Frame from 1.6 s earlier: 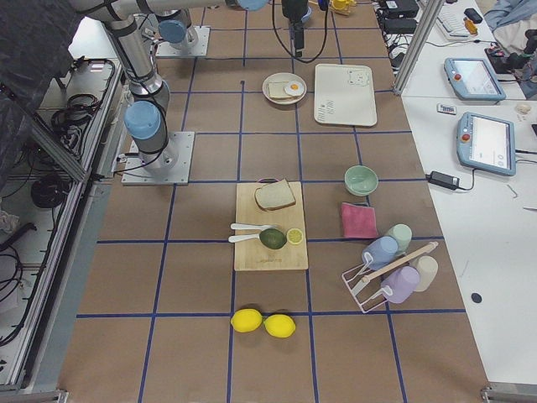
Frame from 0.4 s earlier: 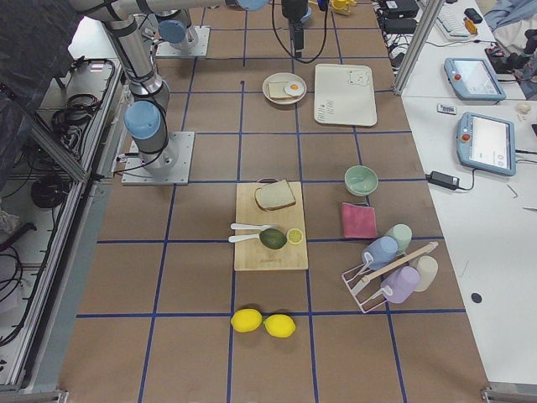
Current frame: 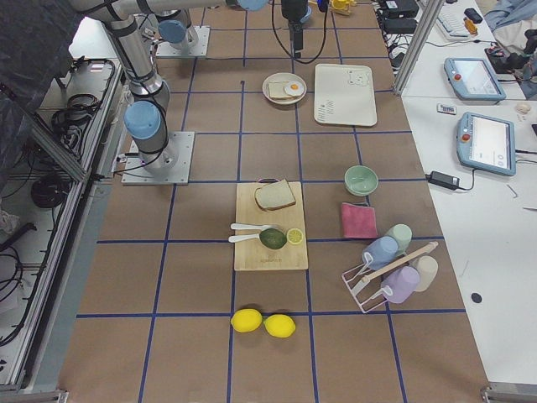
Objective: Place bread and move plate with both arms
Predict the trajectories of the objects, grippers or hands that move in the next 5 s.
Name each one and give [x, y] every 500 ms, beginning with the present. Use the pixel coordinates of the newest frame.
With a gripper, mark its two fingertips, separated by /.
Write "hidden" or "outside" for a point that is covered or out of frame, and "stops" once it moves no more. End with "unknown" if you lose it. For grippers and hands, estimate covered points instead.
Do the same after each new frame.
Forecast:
plain bread slice: [275, 196] [275, 196] [275, 196] [275, 196] [275, 196] [275, 196] [275, 196] [275, 196] [276, 196] [276, 196] [277, 177]
robot's right gripper: [294, 42]/[298, 58] [294, 44]/[298, 61] [294, 53]/[297, 70] [288, 97]/[289, 114] [281, 142]/[283, 156] [280, 164]/[283, 175] [282, 174]/[286, 182] [282, 179]/[285, 185] [282, 183]/[283, 185] [282, 183]/[282, 183] [287, 174]/[287, 174]

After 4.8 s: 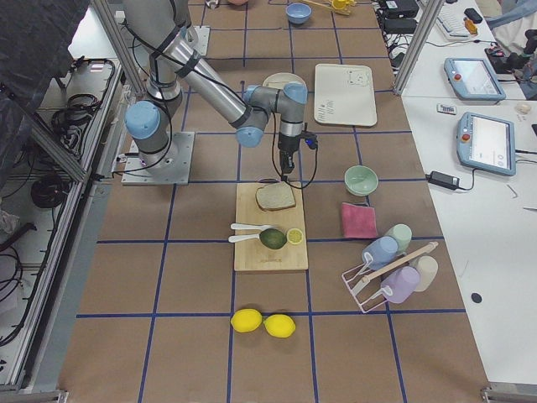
plain bread slice: [276, 196] [279, 157] [281, 118] [284, 84] [284, 85] [285, 85] [287, 86] [295, 87] stops
robot's left gripper: outside outside outside outside outside outside outside outside outside outside outside/[284, 3]
robot's right gripper: [284, 180]/[284, 180] [288, 164]/[288, 164] [292, 112]/[292, 112] [288, 62]/[288, 62] [284, 53]/[284, 53] [290, 65]/[290, 65] [291, 70]/[291, 71] [291, 64]/[291, 66] [295, 59]/[296, 66] [312, 57]/[318, 71] [299, 45]/[306, 61]

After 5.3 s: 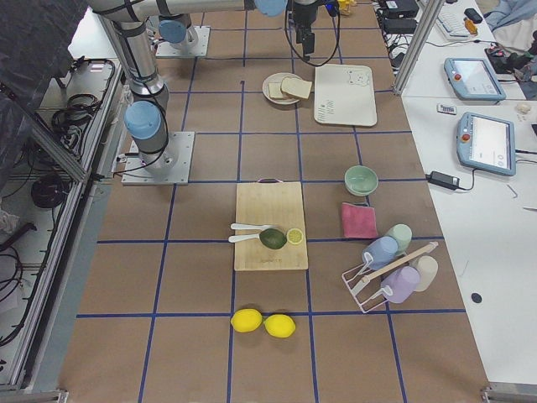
plain bread slice: [296, 87] [296, 87] [296, 87] [296, 88] [295, 88] [295, 89] [306, 86] [319, 83] [333, 80] [348, 83] [351, 87]
round cream plate: [284, 89] [284, 89] [284, 89] [284, 89] [283, 89] [282, 89] [292, 86] [305, 83] [319, 81] [334, 85] [337, 88]
sandwich base bread slice: [281, 90] [281, 90] [281, 90] [281, 90] [280, 90] [280, 90] [290, 87] [303, 84] [316, 82] [331, 86] [333, 89]
robot's left gripper: [292, 12]/[291, 21] [292, 39]/[293, 47] [289, 59]/[289, 66] [285, 68]/[284, 74] [284, 71]/[283, 75] [283, 75]/[283, 75] [286, 72]/[286, 73] [299, 68]/[299, 68] [323, 67]/[324, 67] [335, 72]/[336, 72] [337, 72]/[338, 74]

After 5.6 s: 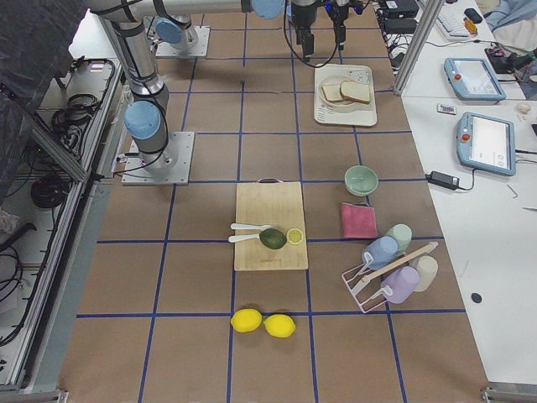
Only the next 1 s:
robot's left gripper: [337, 41]/[341, 48] [322, 9]/[326, 18] outside

